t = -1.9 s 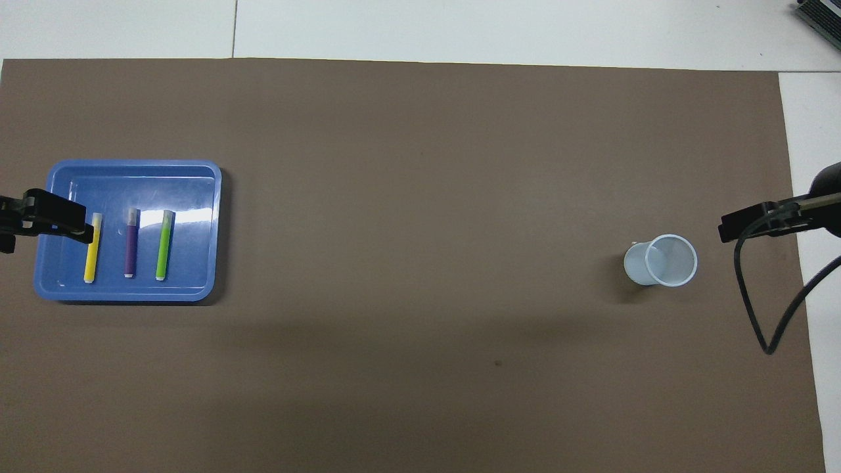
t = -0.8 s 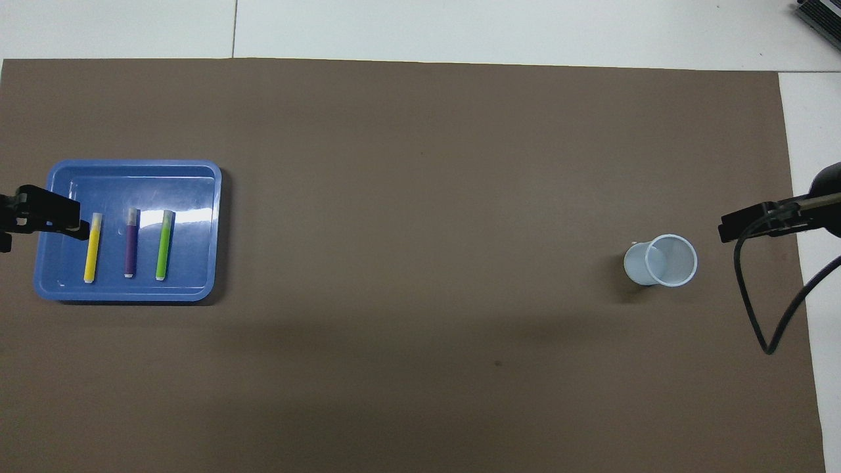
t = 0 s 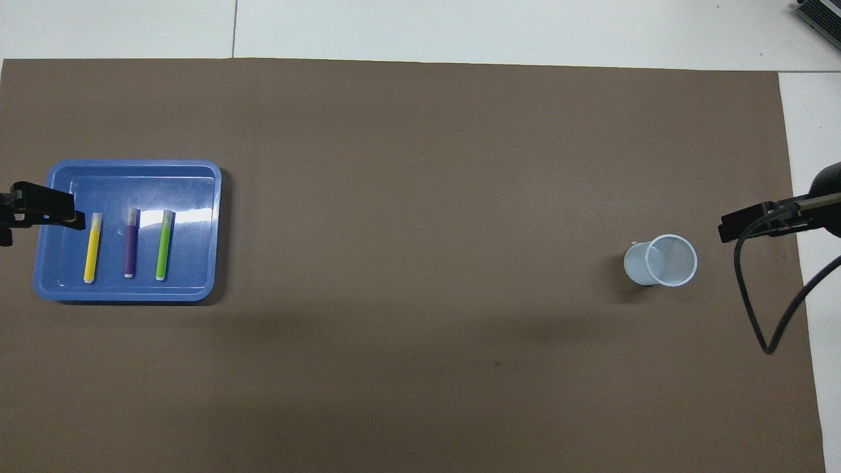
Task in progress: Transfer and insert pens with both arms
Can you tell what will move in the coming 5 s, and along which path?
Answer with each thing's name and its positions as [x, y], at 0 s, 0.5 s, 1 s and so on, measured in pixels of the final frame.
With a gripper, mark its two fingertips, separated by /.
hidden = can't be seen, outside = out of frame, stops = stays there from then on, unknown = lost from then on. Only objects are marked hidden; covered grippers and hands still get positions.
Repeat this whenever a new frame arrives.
green pen: [164, 246] [164, 246] [164, 246] [164, 246] [164, 246] [164, 246] [165, 245] [166, 244] [164, 244] [149, 238] [159, 226]
robot's left gripper: [78, 221]/[8, 237] [110, 235]/[47, 250] [137, 238]/[82, 250] [157, 228]/[106, 238] [172, 223]/[125, 230] [182, 221]/[141, 227] [175, 219]/[155, 222] [169, 219]/[161, 220] [170, 221]/[162, 222] [152, 211]/[144, 212] [157, 202]/[149, 207]

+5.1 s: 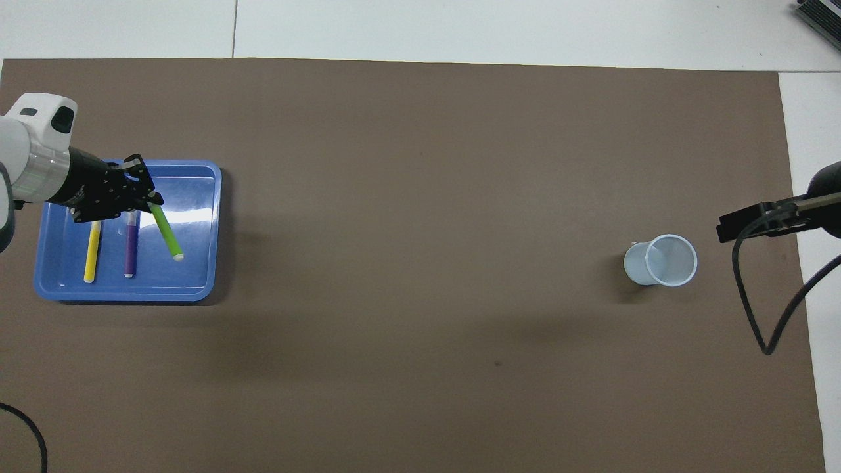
green pen: [163, 223] [177, 203] [220, 191] [265, 207] [273, 217] [274, 221] [276, 224] [281, 225] [296, 227] [395, 224] [551, 240]
robot's left gripper: [159, 198]/[151, 204] [167, 185]/[163, 195] [211, 181]/[209, 191] [262, 205]/[262, 215] [267, 211]/[267, 222] [272, 212]/[272, 223] [277, 217]/[277, 228] [276, 217]/[276, 228] [279, 216]/[280, 230] [270, 189]/[275, 250] [266, 204]/[252, 261]
robot's right gripper: [797, 223]/[724, 234] [675, 214]/[612, 232] [546, 248]/[486, 240] [461, 254]/[409, 223] [373, 254]/[328, 219] [346, 244]/[301, 204] [322, 233]/[298, 212] [313, 225]/[304, 218] [318, 225]/[308, 219] [403, 218]/[392, 216] [561, 225]/[550, 230]

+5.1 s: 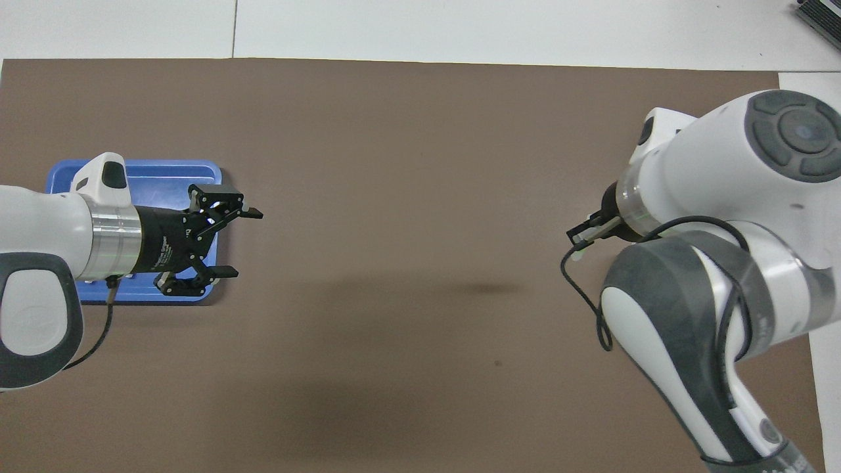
green pen: [586, 243] [672, 251] [680, 257] [666, 259] [660, 258] [658, 258] hidden hidden hidden hidden hidden
purple pen: hidden [131, 243] [131, 243] [131, 243] [131, 243] [131, 243] [131, 243] [133, 243] [135, 242] [135, 231] [163, 217]
robot's left gripper: [255, 215]/[232, 268] [200, 240]/[156, 268] [147, 256]/[97, 267] [139, 244]/[91, 251] [139, 239]/[93, 245] [147, 236]/[103, 241] [149, 234]/[108, 239] [143, 235]/[122, 237] [138, 235]/[130, 236] [137, 221]/[129, 224] [167, 206]/[161, 213]
robot's right gripper: [598, 227]/[588, 232] [687, 237]/[679, 244] [689, 246]/[681, 253] [679, 249]/[669, 258] [698, 233]/[660, 267] [668, 229]/[624, 259] [613, 242]/[566, 266] [602, 238]/[555, 259] [571, 255]/[521, 263] [552, 261]/[501, 264] [551, 261]/[500, 264]

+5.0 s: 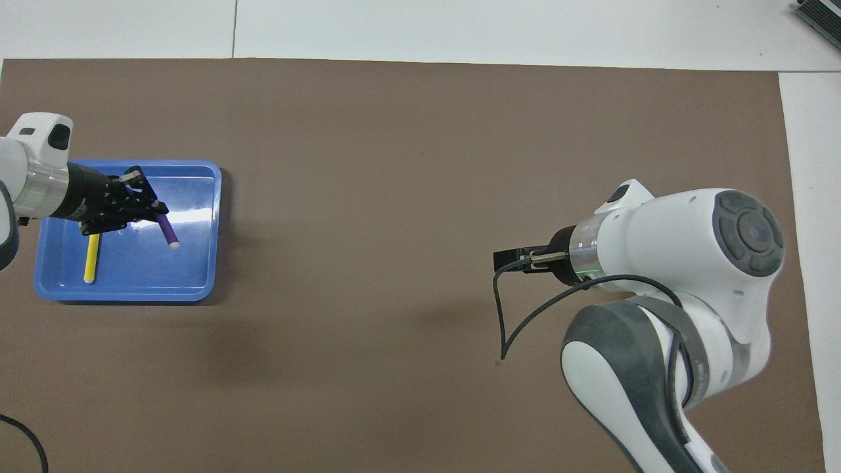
purple pen: [160, 218] [200, 200] [225, 207] [264, 221] [285, 239] [286, 240] [286, 240] [286, 240] [286, 240] [289, 241] [321, 245]
robot's left gripper: [164, 207]/[157, 213] [206, 194]/[203, 203] [231, 198]/[231, 208] [268, 212]/[269, 223] [290, 230]/[291, 241] [289, 231]/[290, 242] [289, 231]/[291, 242] [289, 231]/[291, 242] [288, 231]/[291, 242] [288, 228]/[291, 243] [276, 201]/[287, 262]
robot's right gripper: [551, 261]/[500, 264] [549, 261]/[497, 262] [495, 263]/[448, 248] [444, 255]/[401, 225] [358, 265]/[311, 232] [349, 250]/[304, 220] [329, 245]/[294, 223] [314, 244]/[288, 230] [309, 236]/[300, 231] [309, 236]/[300, 231] [335, 240]/[326, 236]

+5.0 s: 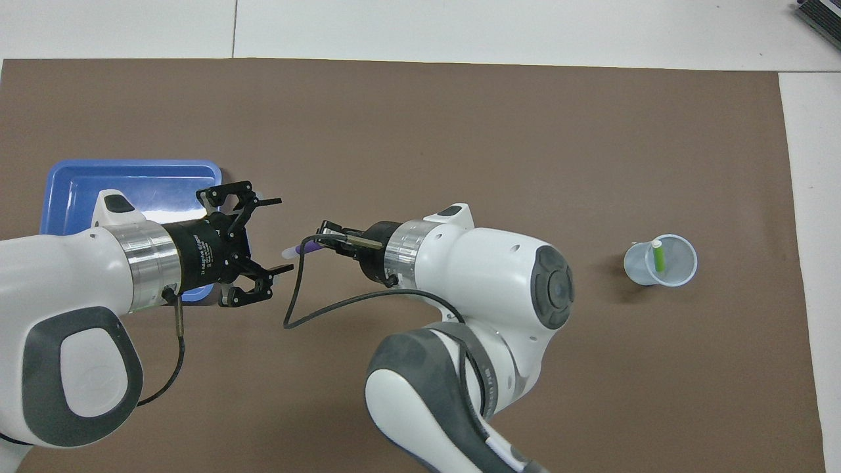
purple pen: [314, 244] [412, 255] [497, 264] hidden hidden hidden hidden hidden hidden hidden hidden
yellow pen: hidden [93, 248] [93, 248] [93, 248] [93, 248] [93, 248] [93, 248] [92, 248] [86, 248] [103, 247] [123, 231]
robot's left gripper: [277, 202]/[288, 261] [230, 219]/[218, 276] [166, 262]/[121, 293] [108, 277]/[53, 288] [107, 260]/[55, 263] [105, 243]/[56, 238] [109, 241]/[63, 237] [104, 238]/[76, 236] [93, 237]/[82, 236] [113, 237]/[102, 237] [128, 219]/[118, 225]
robot's right gripper: [330, 240]/[321, 237] [420, 245]/[410, 245] [568, 249]/[560, 254] [684, 232]/[677, 241] [689, 239]/[684, 247] [682, 245]/[675, 254] [680, 231]/[649, 264] [635, 227]/[594, 259] [607, 235]/[562, 257] [591, 242]/[544, 256] [584, 245]/[537, 256]

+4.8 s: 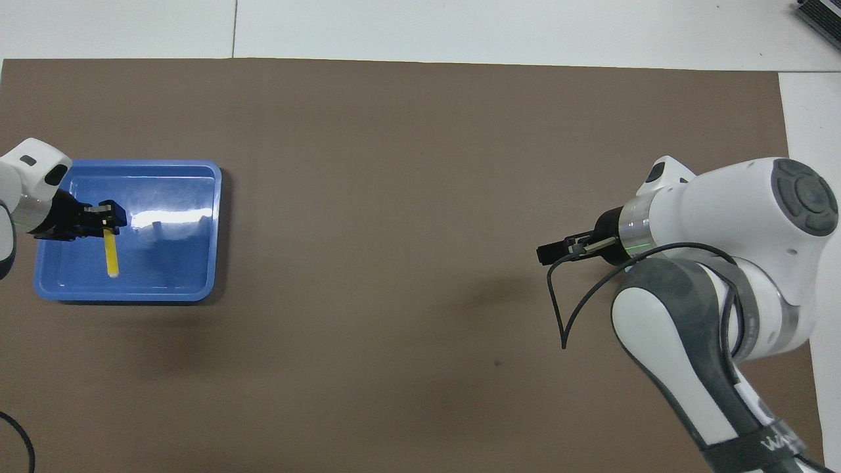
yellow pen: [109, 240] [149, 215] [209, 200] [268, 227] [307, 247] [309, 252] [309, 255] [309, 255] [309, 255] [310, 256] [332, 251]
robot's left gripper: [117, 228]/[106, 231] [153, 203]/[146, 213] [209, 190]/[208, 203] [263, 218]/[264, 232] [303, 239]/[306, 253] [305, 245]/[308, 259] [305, 245]/[307, 259] [304, 245]/[307, 260] [304, 246]/[307, 260] [305, 247]/[308, 261] [291, 224]/[304, 284]
robot's right gripper: [589, 243]/[542, 255] [581, 247]/[534, 256] [571, 247]/[525, 254] [488, 245]/[442, 232] [410, 244]/[365, 213] [368, 259]/[322, 231] [348, 268]/[309, 246] [335, 263]/[315, 252] [333, 259]/[320, 251] [328, 258]/[319, 252] [341, 252]/[331, 247]

